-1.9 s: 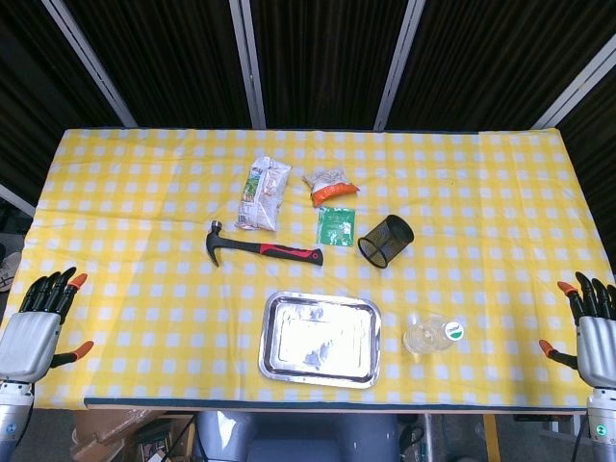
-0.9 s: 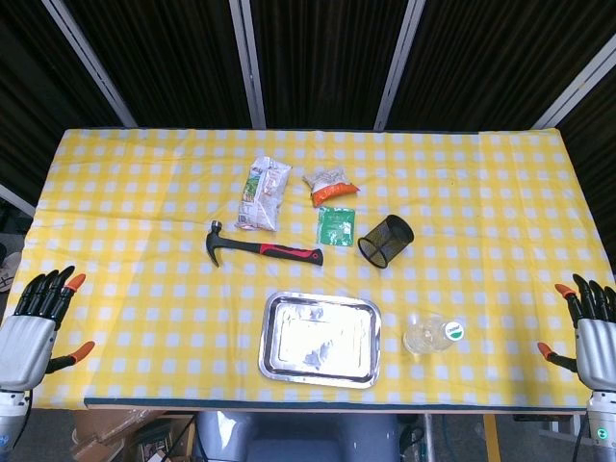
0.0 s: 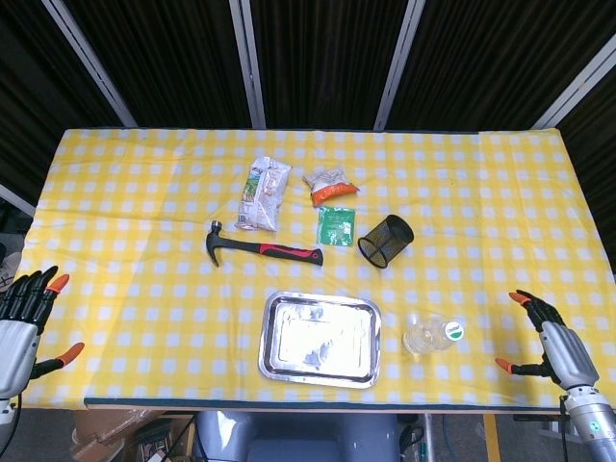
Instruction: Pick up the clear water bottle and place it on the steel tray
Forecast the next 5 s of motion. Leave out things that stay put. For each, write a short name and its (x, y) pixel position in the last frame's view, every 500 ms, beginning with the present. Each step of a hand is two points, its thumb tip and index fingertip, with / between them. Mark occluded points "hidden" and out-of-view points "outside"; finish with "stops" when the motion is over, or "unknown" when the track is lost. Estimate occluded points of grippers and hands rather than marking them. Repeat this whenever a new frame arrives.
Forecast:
clear water bottle: (432, 336) (432, 336) (432, 336) (432, 336) (430, 336) (432, 334) (430, 327) (401, 334) (372, 336) (362, 323) (378, 313)
left robot hand: (83, 345)/(67, 276) (84, 345)/(70, 277) (87, 345)/(76, 277) (89, 345)/(79, 276) (90, 345)/(81, 277) (88, 345)/(79, 276) (85, 344)/(73, 275) stops
right robot hand: (497, 361)/(511, 295) (469, 373)/(473, 303) (438, 362)/(445, 295) (414, 354)/(420, 296) (408, 354)/(409, 315) (408, 342)/(409, 323) (403, 334)/(404, 317) (375, 344)/(377, 324) (347, 348)/(349, 326) (337, 334)/(337, 311) (351, 327)/(350, 305)

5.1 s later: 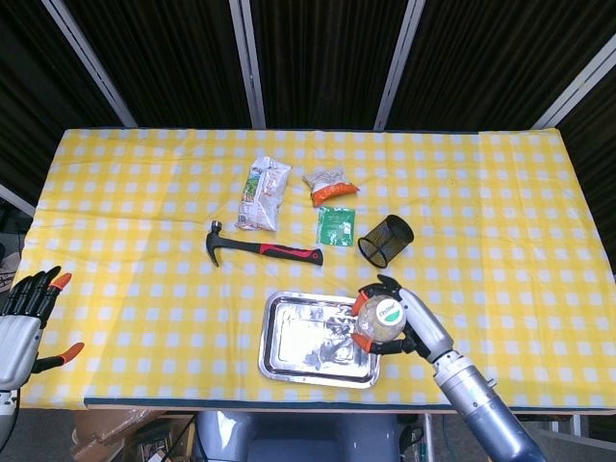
clear water bottle: (380, 319) (377, 328) (404, 295) (415, 272) (397, 318) (415, 299) (434, 280) (416, 303) (399, 327) (452, 314) (474, 315)
left robot hand: (83, 344)/(70, 274) (80, 344)/(66, 274) (75, 343)/(59, 273) (74, 344)/(58, 273) (74, 344)/(58, 273) (76, 344)/(59, 274) (69, 343)/(51, 273) (69, 343)/(51, 273) (73, 343)/(57, 273) (76, 344)/(62, 276) (79, 345)/(66, 277)
right robot hand: (353, 335)/(352, 314) (351, 344)/(353, 326) (374, 309)/(376, 290) (384, 295)/(386, 276) (371, 333)/(372, 318) (384, 315)/(385, 298) (401, 299)/(402, 280) (386, 324)/(386, 306) (373, 343)/(373, 326) (423, 325)/(425, 309) (442, 326)/(441, 311)

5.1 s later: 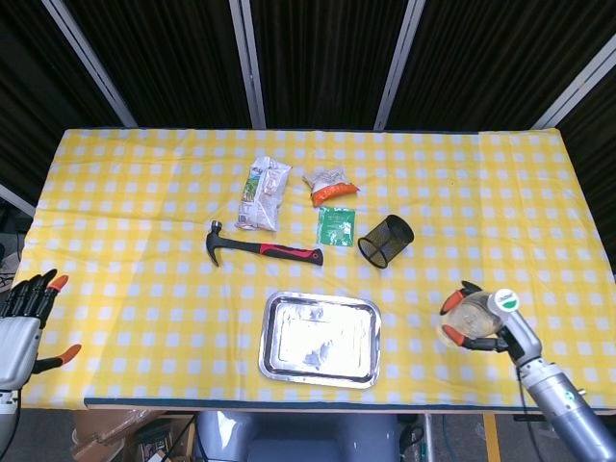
clear water bottle: (476, 317) (348, 319) (398, 304) (495, 311) (396, 325) (320, 333) (325, 331) (331, 338) (331, 345) (330, 353) (335, 354)
left robot hand: (80, 346)/(66, 277) (76, 346)/(63, 275) (76, 346)/(63, 276) (83, 348)/(72, 279) (79, 346)/(67, 277) (79, 346)/(67, 276) (81, 347)/(70, 277) (84, 348)/(75, 279) (86, 348)/(77, 279) stops
right robot hand: (444, 327)/(443, 312) (323, 335)/(321, 317) (371, 316)/(372, 299) (464, 319)/(465, 304) (371, 340)/(370, 324) (297, 349)/(298, 334) (304, 343)/(304, 327) (311, 349)/(310, 333) (311, 357)/(310, 341) (311, 372)/(308, 329) (333, 377)/(326, 317)

